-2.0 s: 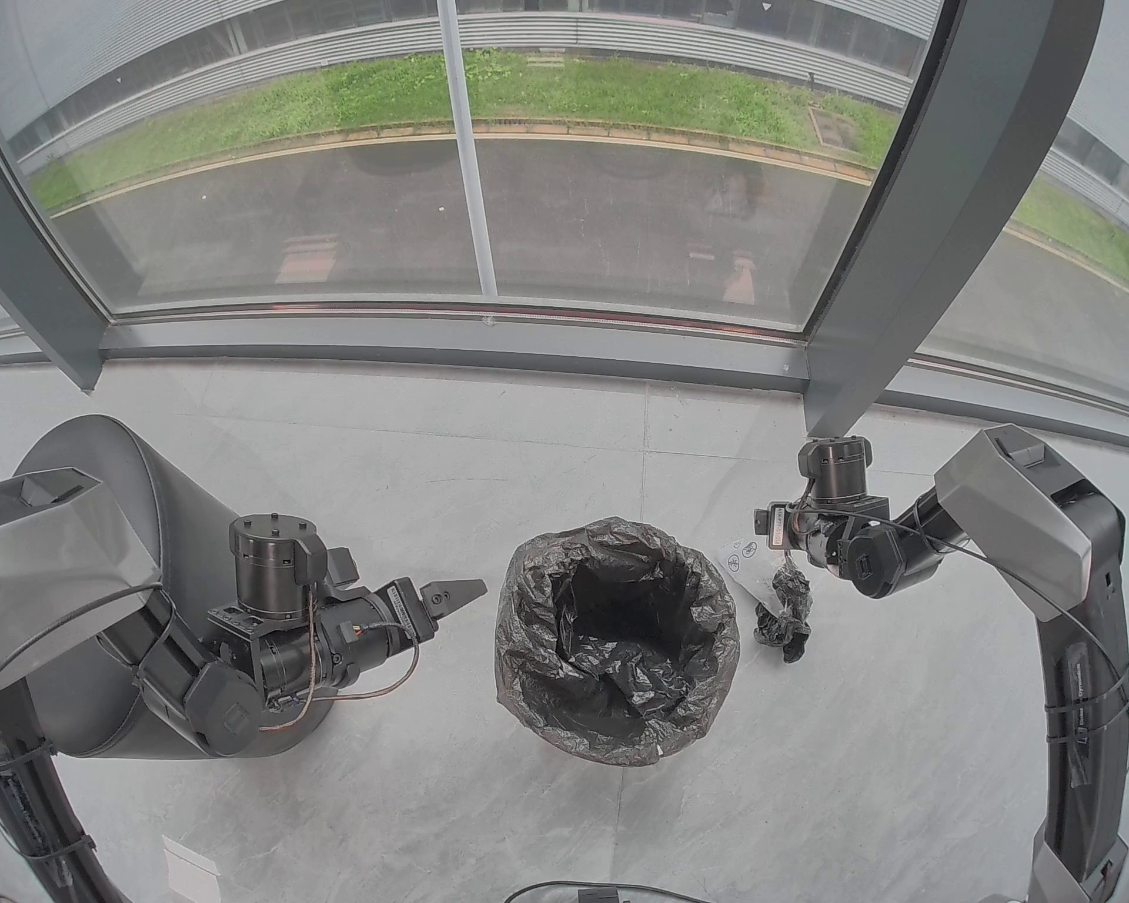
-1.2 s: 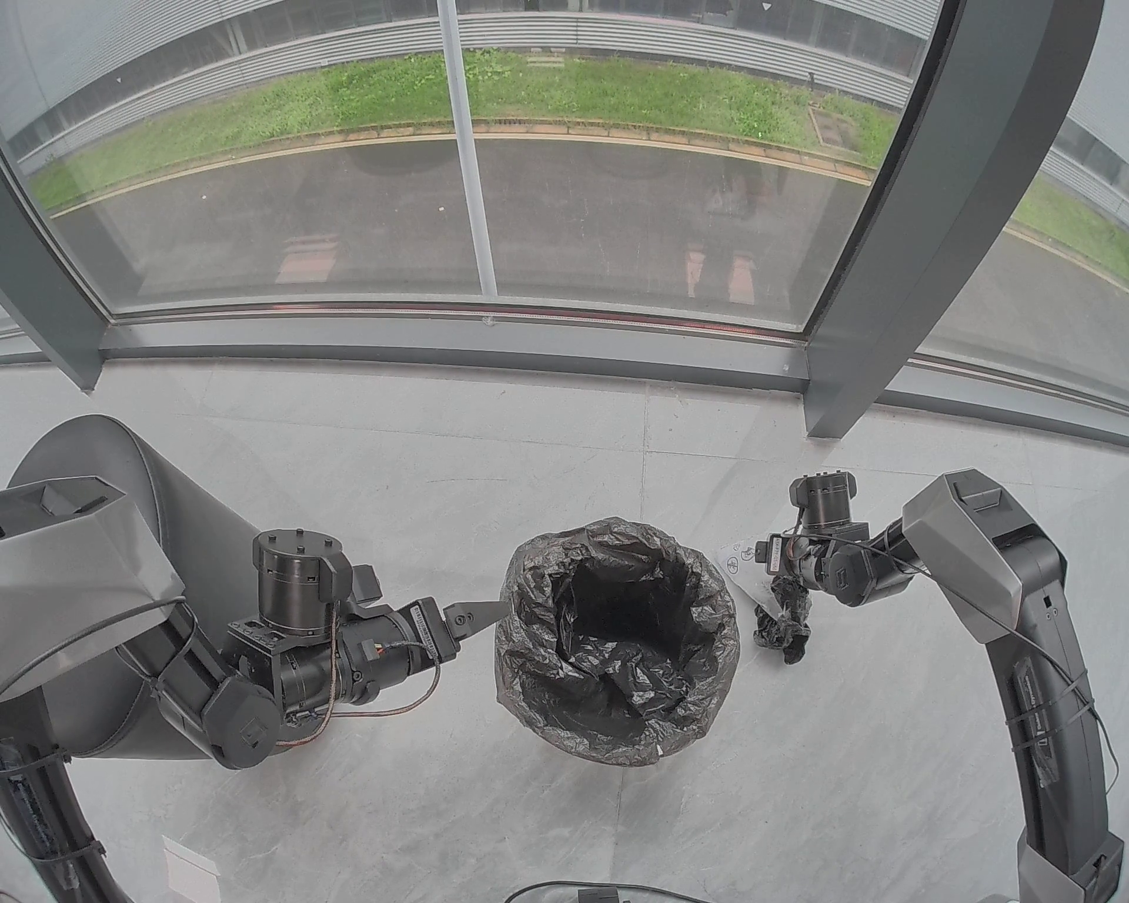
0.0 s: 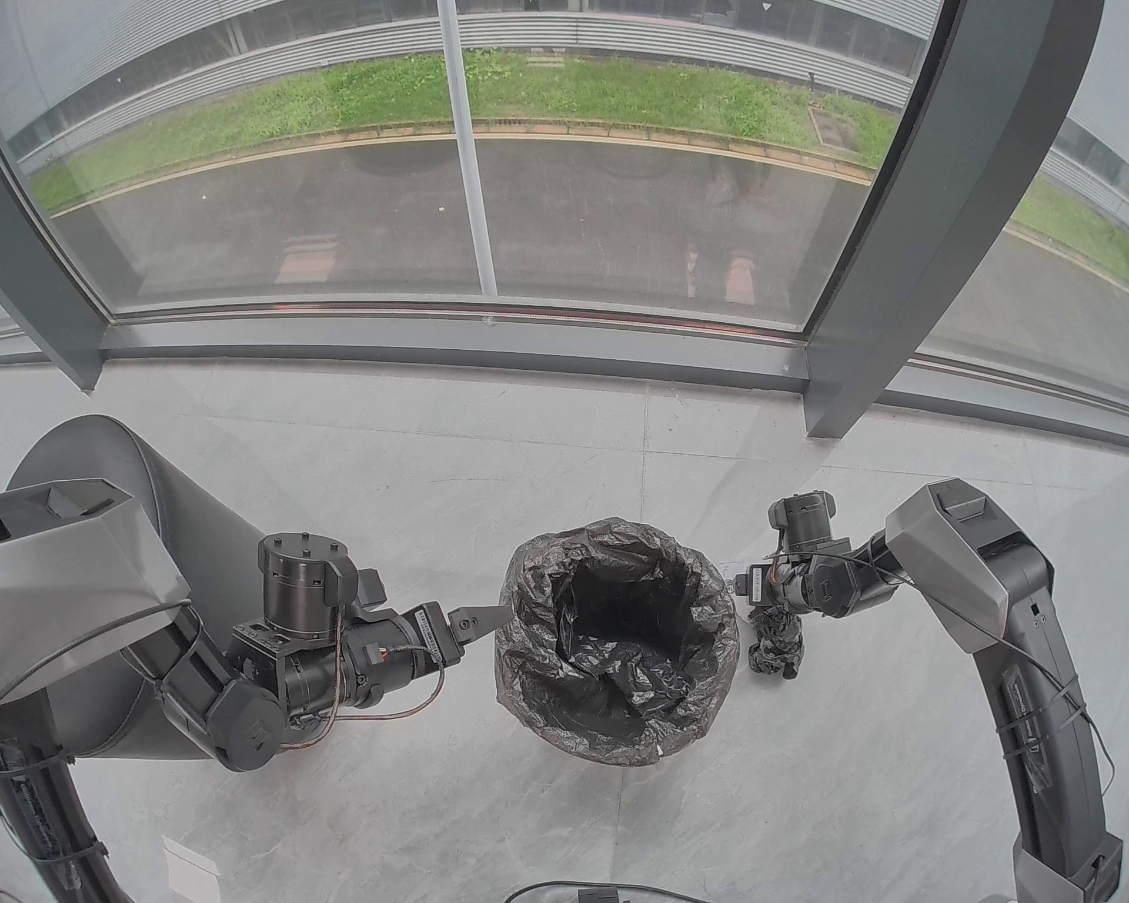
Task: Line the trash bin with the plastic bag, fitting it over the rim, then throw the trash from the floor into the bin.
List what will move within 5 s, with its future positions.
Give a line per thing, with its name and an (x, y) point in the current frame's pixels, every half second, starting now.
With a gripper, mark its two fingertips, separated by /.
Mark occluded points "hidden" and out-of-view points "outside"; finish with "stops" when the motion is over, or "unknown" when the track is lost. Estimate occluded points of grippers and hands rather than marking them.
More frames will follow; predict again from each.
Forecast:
white printed plastic bag: (753, 589) (759, 593) (761, 579) (779, 506) (773, 424) (706, 413) (600, 503) (572, 554) (573, 582) (573, 594) (574, 595)
crumpled black plastic: (774, 635) (794, 630) (794, 621) (808, 560) (803, 500) (741, 500) (662, 575) (630, 607) (630, 628) (630, 638) (630, 640)
robot's left gripper: (445, 652)/(511, 623) (447, 654)/(513, 625) (453, 657)/(517, 629) (457, 675)/(520, 647) (434, 601)/(498, 568) (281, 484)/(380, 474) (135, 519)/(236, 510) (44, 580)/(131, 582) outside/(71, 658) outside/(22, 703) (28, 752)/(108, 788)
robot's right gripper: (739, 587)/(802, 585) (768, 586)/(773, 586) (771, 575)/(775, 576) (795, 501)/(799, 503) (808, 413)/(812, 414) (734, 394)/(739, 396) (633, 507)/(639, 506) (603, 561)/(609, 559) (602, 586)/(608, 584) stops

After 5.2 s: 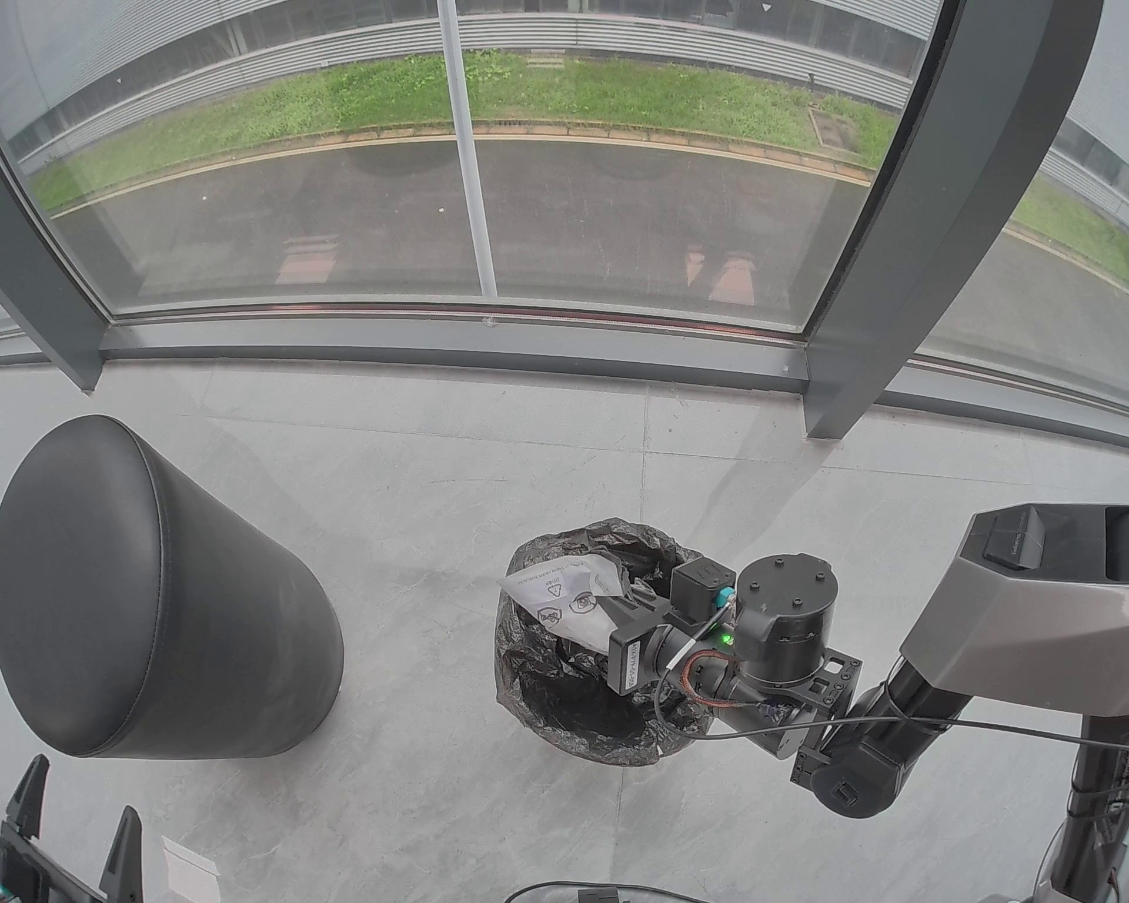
white printed plastic bag: (575, 596) (595, 626) (597, 625) (599, 625) (599, 625) (599, 627) (598, 629) (596, 632) stops
crumpled black plastic: (630, 640) (624, 665) (624, 666) (623, 668) (621, 668) (617, 668) (613, 669) stops
robot's left gripper: (54, 763)/(137, 812) (33, 763)/(104, 787) (30, 755)/(107, 788) (26, 754)/(105, 786) (62, 772)/(143, 818) stops
robot's right gripper: (602, 593)/(608, 591) (558, 608)/(647, 571) (557, 611)/(647, 574) (558, 613)/(647, 574) (542, 618)/(629, 581) (535, 643)/(616, 621) (543, 570)/(623, 571) (559, 594)/(640, 595) (547, 604)/(626, 603) stops

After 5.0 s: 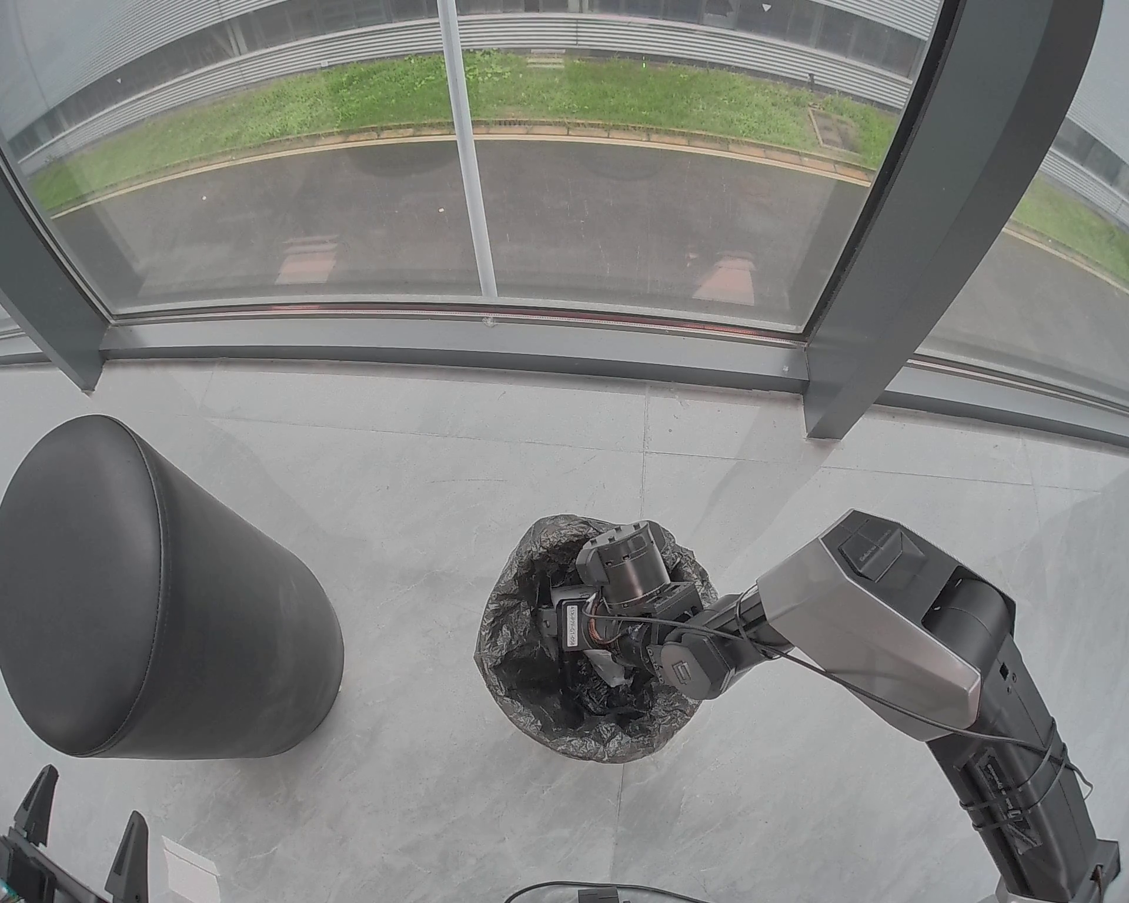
robot's right gripper: (546, 613)/(623, 607) (548, 612)/(630, 605) (565, 591)/(658, 586) (670, 551)/(764, 544) (863, 471)/(947, 477) (1007, 446)/(1077, 459) outside outside outside (1114, 711)/outside (1078, 744)/outside

